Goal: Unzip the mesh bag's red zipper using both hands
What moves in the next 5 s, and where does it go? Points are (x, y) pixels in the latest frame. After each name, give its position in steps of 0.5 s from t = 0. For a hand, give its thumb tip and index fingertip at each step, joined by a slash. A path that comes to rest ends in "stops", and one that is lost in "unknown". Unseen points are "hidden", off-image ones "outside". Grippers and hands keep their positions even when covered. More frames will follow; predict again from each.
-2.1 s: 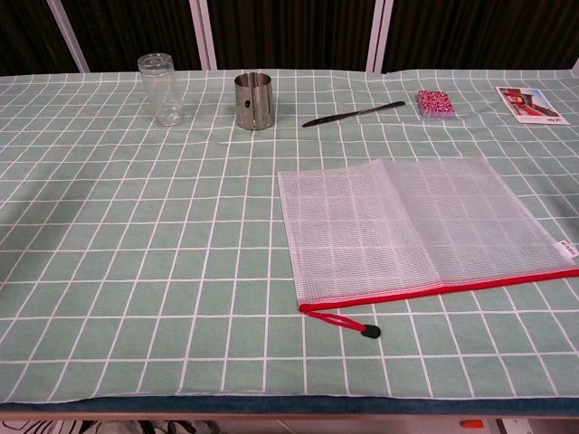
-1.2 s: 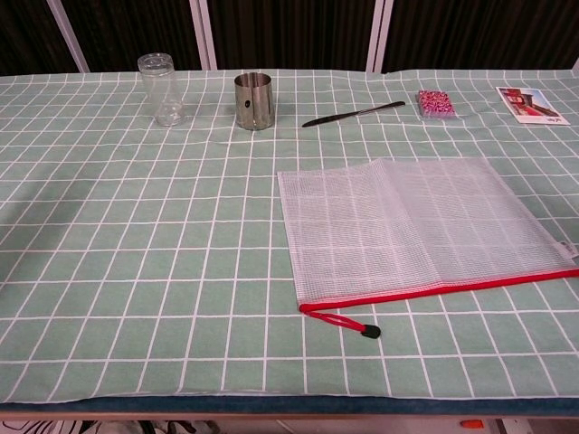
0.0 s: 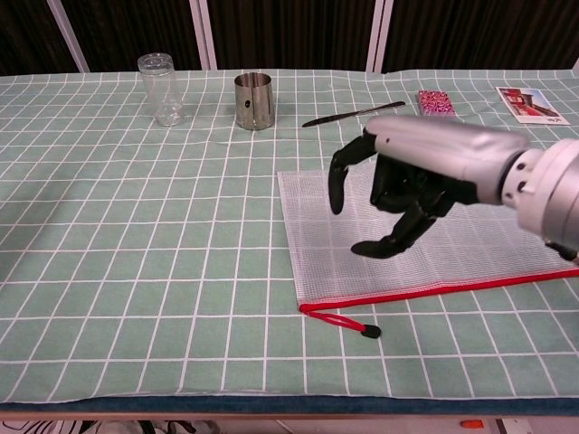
white mesh bag with red zipper: (413, 229) (413, 229) (413, 229) (413, 229) (413, 229) (413, 229) (413, 229) (414, 227) (426, 213) (437, 198) (423, 201)
right robot hand: (354, 249)/(337, 212) (343, 298)/(331, 272) (346, 321)/(337, 297) (346, 336)/(338, 312) (347, 335)/(343, 316) (350, 330)/(348, 318) (354, 326)/(353, 316) (348, 290)/(346, 282) (328, 187)/(325, 180) (300, 113)/(298, 106) (282, 103)/(281, 96)

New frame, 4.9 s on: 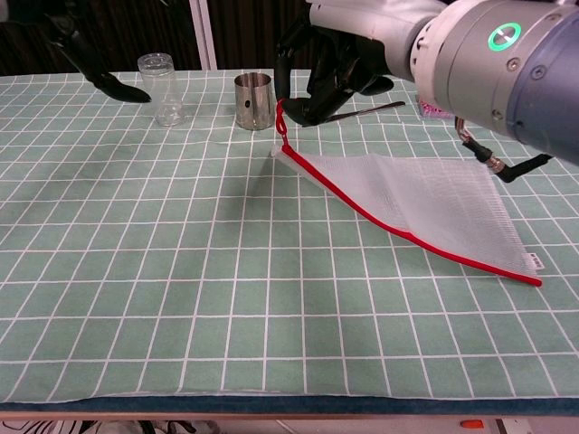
white mesh bag with red zipper: (424, 201) (419, 203) (420, 203) (421, 203) (422, 203) (422, 203) (421, 203) (421, 201) (421, 193) (384, 176) (368, 157)
left robot hand: (147, 98)/(189, 38) (213, 142)/(244, 108) (247, 149)/(267, 128) (268, 147)/(282, 135) (280, 144)/(292, 134) (284, 148)/(294, 138) (283, 143)/(291, 133) (287, 131)/(294, 121) (296, 96)/(304, 90) (301, 59)/(309, 48) (305, 22)/(311, 13)
right robot hand: (284, 105)/(282, 98) (276, 95)/(274, 88) (283, 93)/(281, 86) (288, 91)/(286, 84) (291, 90)/(289, 82) (293, 89)/(291, 81) (293, 90)/(291, 82) (294, 94)/(291, 86) (307, 92)/(304, 84) (322, 93)/(320, 85) (328, 89)/(329, 81)

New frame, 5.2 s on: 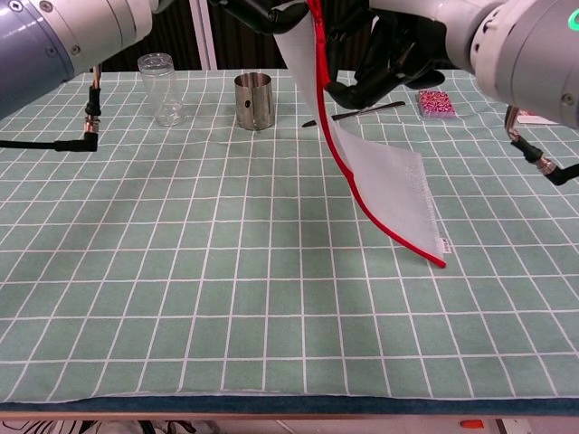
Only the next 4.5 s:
white mesh bag with red zipper: (365, 150) (351, 119) (347, 88) (347, 71) (330, 75) (317, 74) (313, 74) (341, 119) (362, 234) (363, 263)
left robot hand: (307, 7)/(312, 0) outside outside outside (166, 0)/(181, 0) (147, 2)/(158, 0) (138, 7)/(149, 0) (131, 43)/(151, 0) (100, 70)/(123, 0) outside
right robot hand: (329, 87)/(331, 79) (350, 85)/(351, 76) (425, 51)/(427, 42) (502, 15)/(504, 9) (541, 0)/(541, 0) outside outside (563, 22)/(568, 0) outside outside

